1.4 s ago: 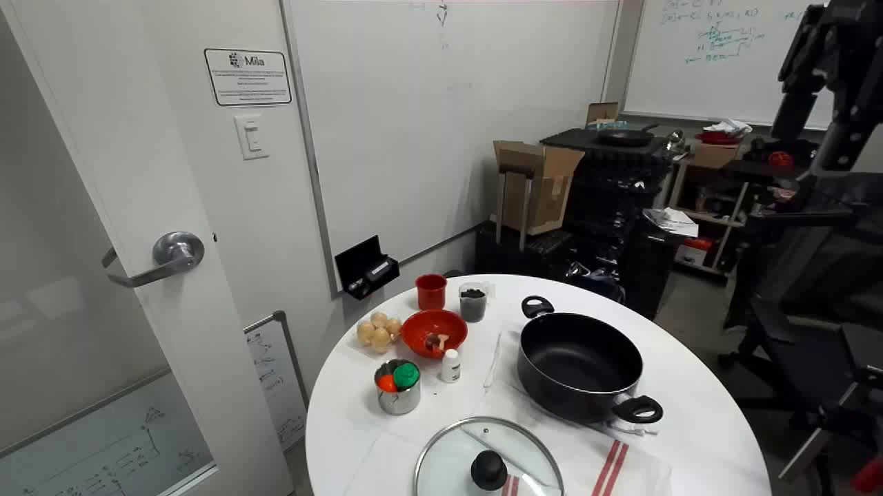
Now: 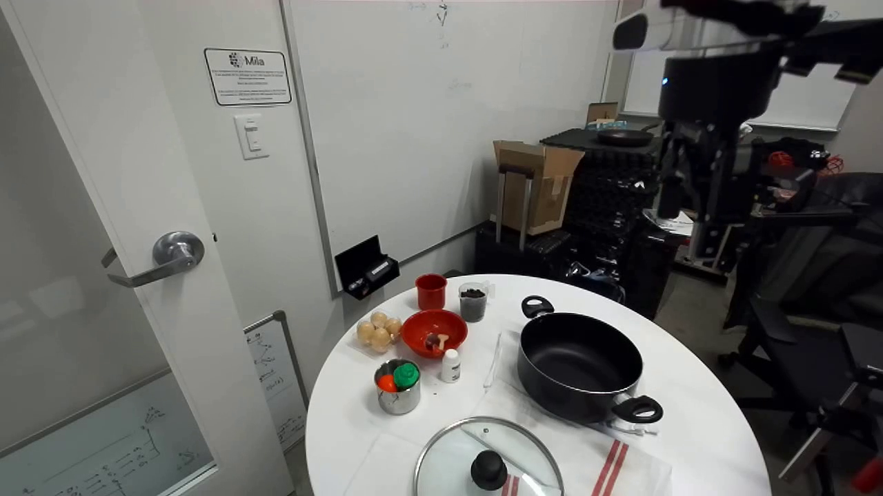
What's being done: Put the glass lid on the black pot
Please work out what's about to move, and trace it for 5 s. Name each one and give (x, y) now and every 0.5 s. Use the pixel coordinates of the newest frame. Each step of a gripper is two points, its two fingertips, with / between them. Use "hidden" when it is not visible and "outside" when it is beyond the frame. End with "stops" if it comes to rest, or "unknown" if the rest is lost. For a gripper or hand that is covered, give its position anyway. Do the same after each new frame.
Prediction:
glass lid with black knob: (488, 481) (488, 481) (488, 481) (488, 481) (488, 481) (488, 481) (488, 481) (488, 481) (486, 476) (482, 457) (481, 427)
gripper: (667, 213)/(696, 252) (566, 290)/(580, 330) (510, 334)/(516, 376) (492, 370)/(494, 413) (497, 415)/(500, 461) (495, 433)/(499, 480) (493, 434)/(496, 480) (491, 448)/(493, 473) (489, 447)/(492, 472) (481, 428)/(483, 452) (479, 393)/(480, 416)

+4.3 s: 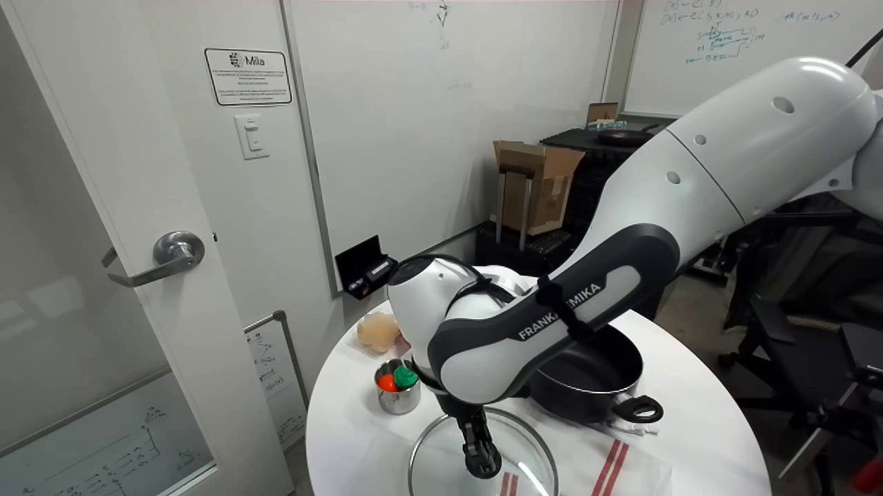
glass lid with black knob: (483, 471) (481, 441) (483, 412) (509, 392) (534, 374) (558, 362) (577, 349) (585, 341) (585, 339) (581, 343) (581, 347)
gripper: (486, 441)/(488, 466) (477, 409)/(479, 432) (489, 373)/(487, 395) (517, 353)/(510, 368) (545, 351)/(533, 361) (571, 342)/(556, 348) (591, 328)/(574, 333) (598, 321)/(580, 326) (599, 319)/(582, 323) (593, 323)/(575, 326) (596, 331)/(578, 335)

